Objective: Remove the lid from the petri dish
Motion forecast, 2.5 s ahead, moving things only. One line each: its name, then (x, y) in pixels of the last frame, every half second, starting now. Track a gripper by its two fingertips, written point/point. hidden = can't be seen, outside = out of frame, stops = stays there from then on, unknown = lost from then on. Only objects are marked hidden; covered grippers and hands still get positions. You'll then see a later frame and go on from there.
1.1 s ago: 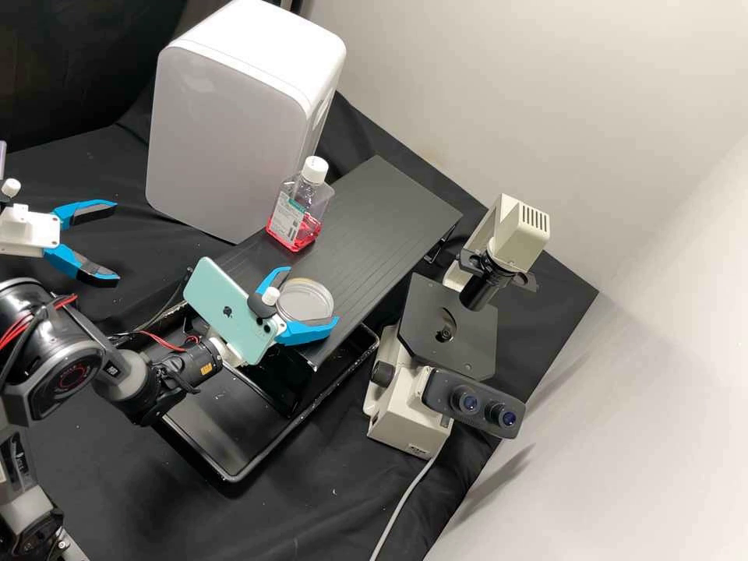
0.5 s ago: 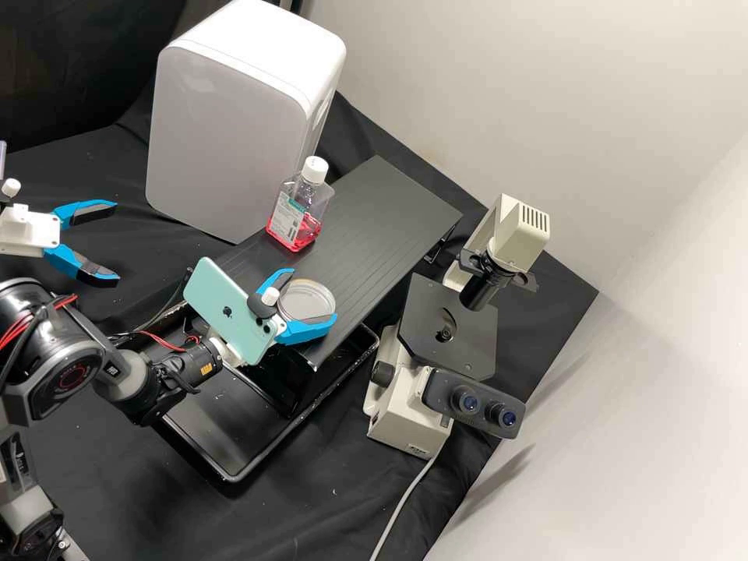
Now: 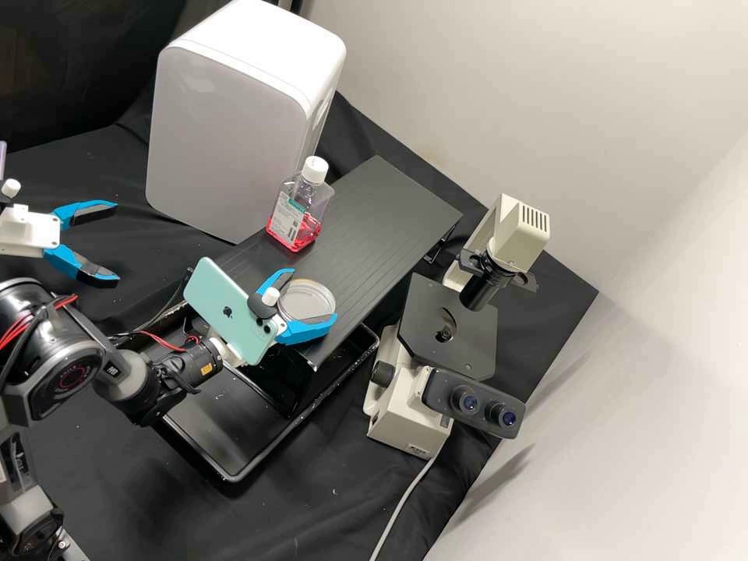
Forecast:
clear petri dish lid: (306, 302) (312, 297) (313, 295) (301, 284) (288, 278) (277, 277)
robot's right gripper: (331, 320)/(286, 274) (339, 316)/(293, 266) (333, 308)/(285, 258) (300, 283)/(248, 242) (300, 289)/(249, 248) (308, 298)/(238, 241)

